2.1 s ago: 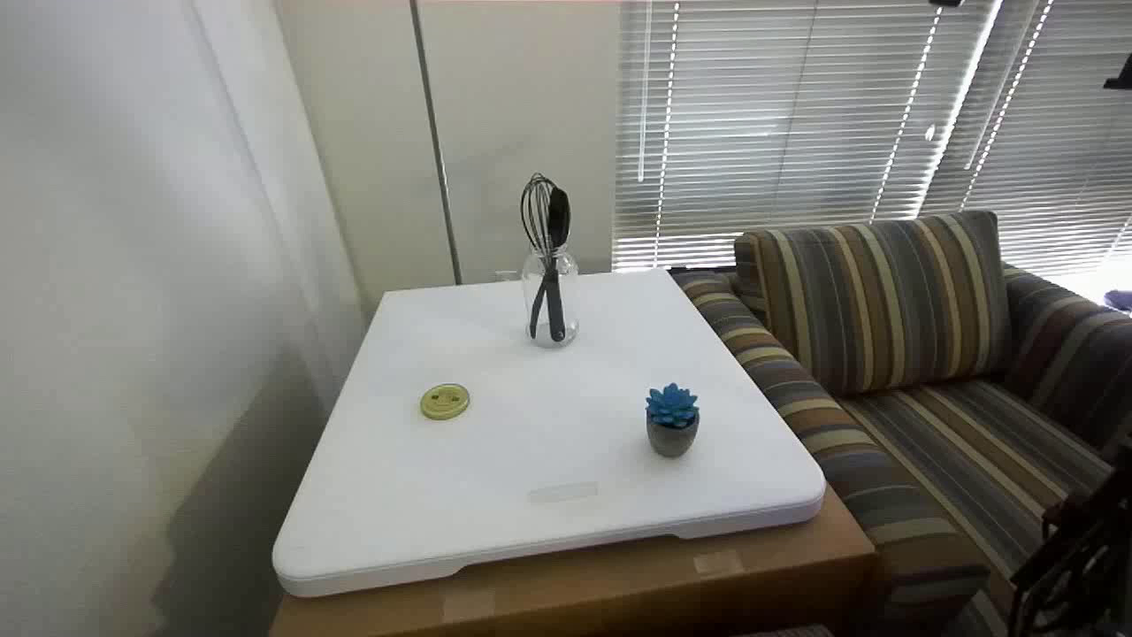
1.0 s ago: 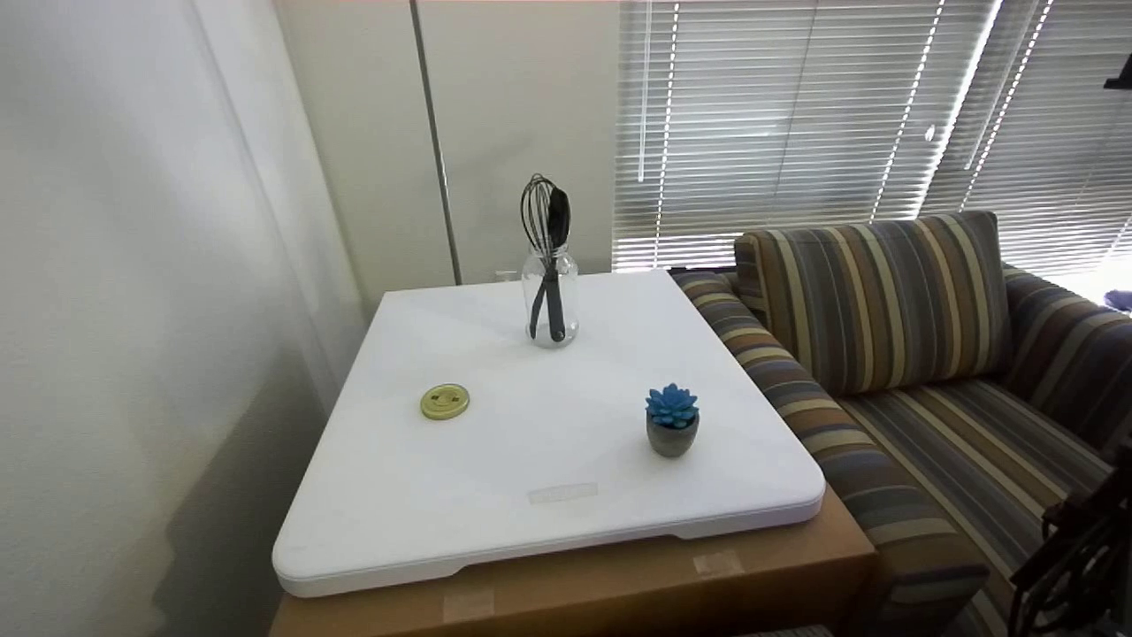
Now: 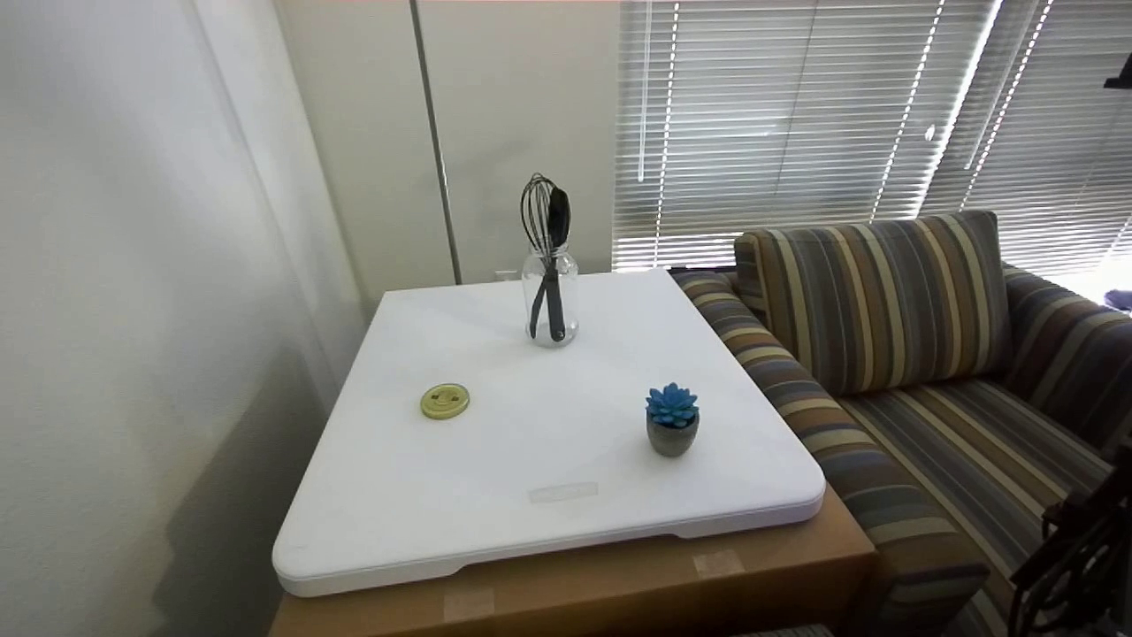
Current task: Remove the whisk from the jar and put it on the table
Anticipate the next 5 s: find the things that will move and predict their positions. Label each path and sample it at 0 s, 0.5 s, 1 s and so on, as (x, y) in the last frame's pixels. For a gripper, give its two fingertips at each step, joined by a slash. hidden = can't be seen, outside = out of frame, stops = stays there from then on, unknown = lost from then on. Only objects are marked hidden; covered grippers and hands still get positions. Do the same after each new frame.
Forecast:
gripper: outside (766, 11)/(720, 13) (743, 43)/(688, 51) (748, 60)/(672, 69) (697, 95)/(617, 91) (691, 103)/(611, 103) (654, 170)/(578, 170) (631, 198)/(561, 192) (620, 195)/(552, 184) (615, 193)/(550, 181) (605, 166)/(544, 150)

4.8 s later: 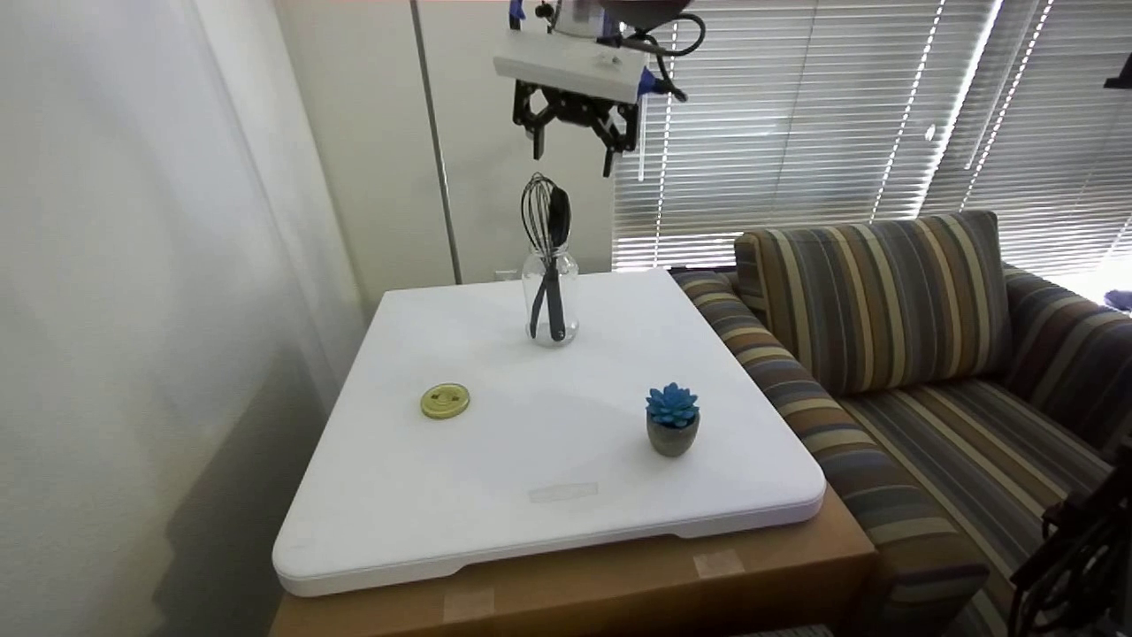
gripper: (607, 173)/(544, 158) (607, 157)/(545, 144) (588, 160)/(527, 141) (579, 190)/(522, 169) (571, 196)/(516, 172) (571, 207)/(518, 185) (555, 204)/(531, 193) (541, 197)/(538, 196) (540, 197)/(538, 196) (539, 194)/(537, 194) (528, 184)/(527, 183)

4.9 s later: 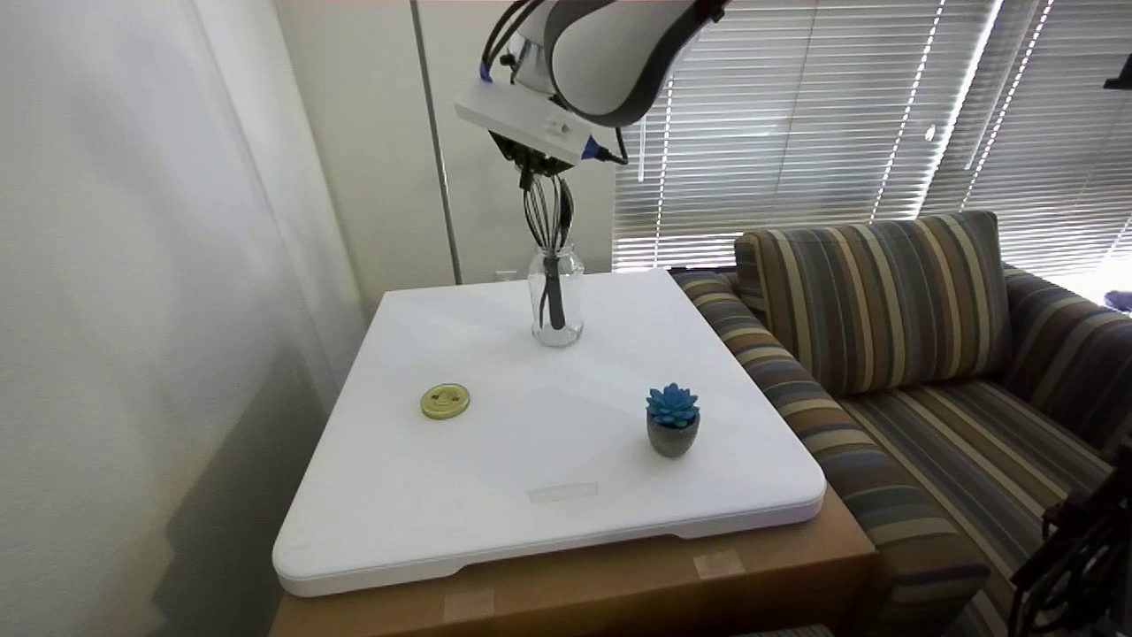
black whisk: (550, 246) (545, 238) (552, 226) (558, 214) (562, 203) (562, 190) (558, 173) (552, 159) (548, 150) (548, 140) (586, 121)
gripper: (530, 185)/(529, 185) (525, 181)/(524, 180) (534, 175)/(533, 175) (545, 153)/(543, 152) (548, 146)/(546, 145) (548, 126)/(546, 125) (541, 103)/(540, 102) (533, 84)/(531, 83) (528, 72)/(526, 70) (528, 67)/(526, 66) (547, 41)/(545, 40)

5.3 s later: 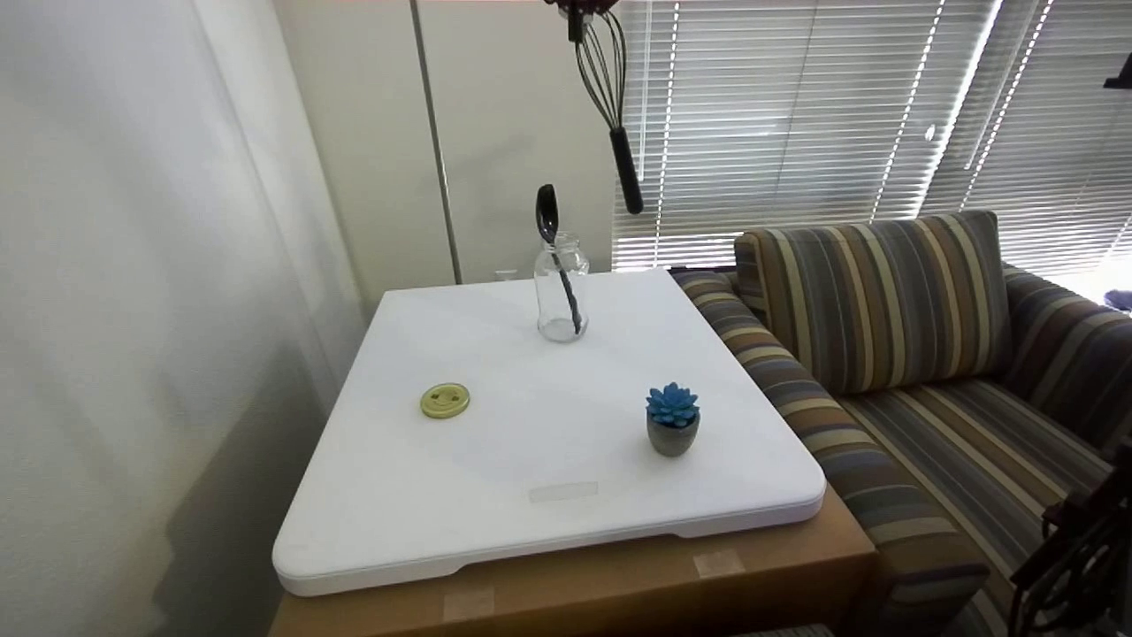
black whisk: (612, 111) (648, 130) (630, 207) (619, 254) (598, 278) (561, 302) (546, 329) (563, 355) (591, 402) (598, 420) (598, 419)
gripper: (580, 35)/(578, 34) (612, 46)/(610, 46) (598, 141)/(596, 141) (587, 190)/(585, 190) (577, 227)/(576, 228) (524, 241)/(524, 243) (526, 283)/(525, 284) (542, 338)/(541, 339) (552, 421)/(551, 423) (555, 446)/(554, 448) (534, 437)/(533, 438)

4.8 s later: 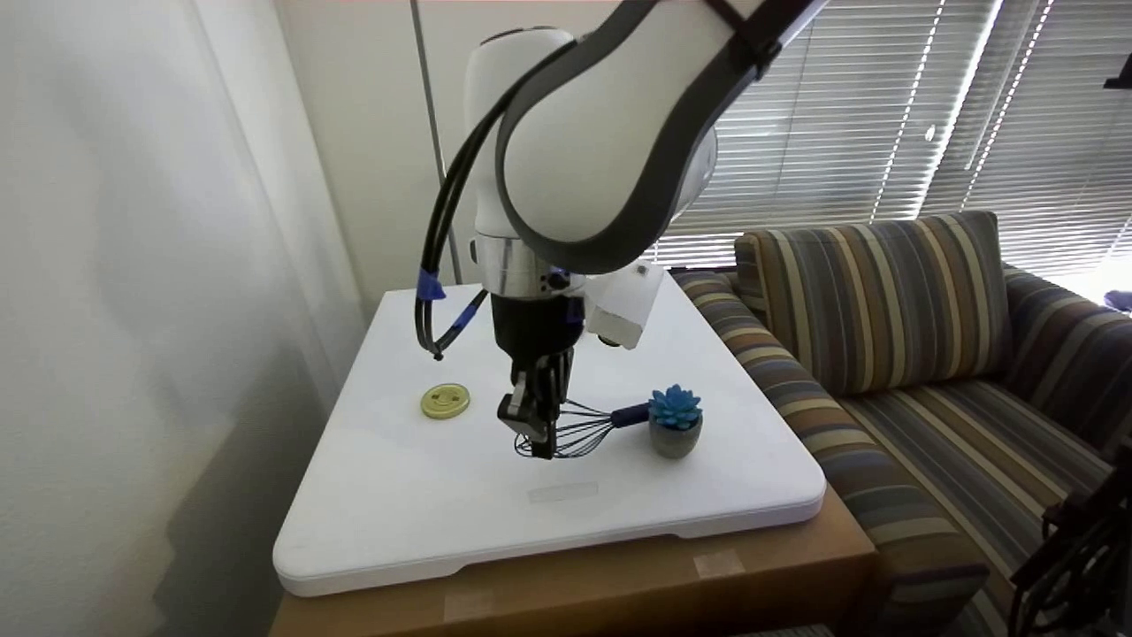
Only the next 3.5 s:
gripper: (546, 452)/(545, 454) (534, 430)/(533, 432) (539, 450)/(538, 452) (547, 464)/(537, 481) (548, 421)/(513, 468) (530, 320)/(480, 361) (541, 244)/(484, 275) (555, 160)/(483, 173)

